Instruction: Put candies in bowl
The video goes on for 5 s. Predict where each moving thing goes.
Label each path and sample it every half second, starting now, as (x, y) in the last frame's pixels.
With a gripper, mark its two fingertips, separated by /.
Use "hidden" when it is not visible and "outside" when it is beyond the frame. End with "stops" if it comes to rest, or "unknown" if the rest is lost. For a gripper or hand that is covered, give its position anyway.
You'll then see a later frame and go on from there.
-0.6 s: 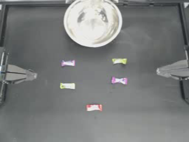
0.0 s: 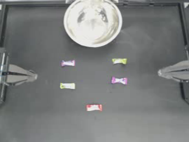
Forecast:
purple and white wrapped candy: (68, 63) (68, 63) (68, 63) (68, 63) (68, 63) (68, 63) (68, 63) (68, 63) (72, 60) (86, 43) (92, 16)
left gripper: (37, 76)/(37, 78) (43, 66)/(44, 74) (49, 55)/(51, 69) (55, 48)/(58, 66) (62, 51)/(64, 67) (68, 54)/(68, 68) (69, 57)/(69, 67) (69, 59)/(70, 66) (74, 58)/(74, 63) (88, 41)/(88, 46) (93, 13)/(94, 18)
right gripper: (158, 71)/(158, 74) (157, 68)/(158, 79) (156, 65)/(158, 83) (155, 62)/(158, 87) (153, 63)/(157, 87) (153, 63)/(156, 87) (152, 63)/(156, 87) stops

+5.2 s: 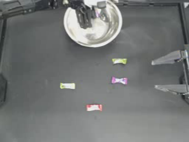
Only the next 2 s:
purple and white wrapped candy: (93, 16) (97, 30) (99, 38) stops
left gripper: (94, 13)/(95, 18) (93, 9)/(96, 21) (90, 20)/(93, 38) (75, 41)/(77, 60) (62, 48)/(63, 67)

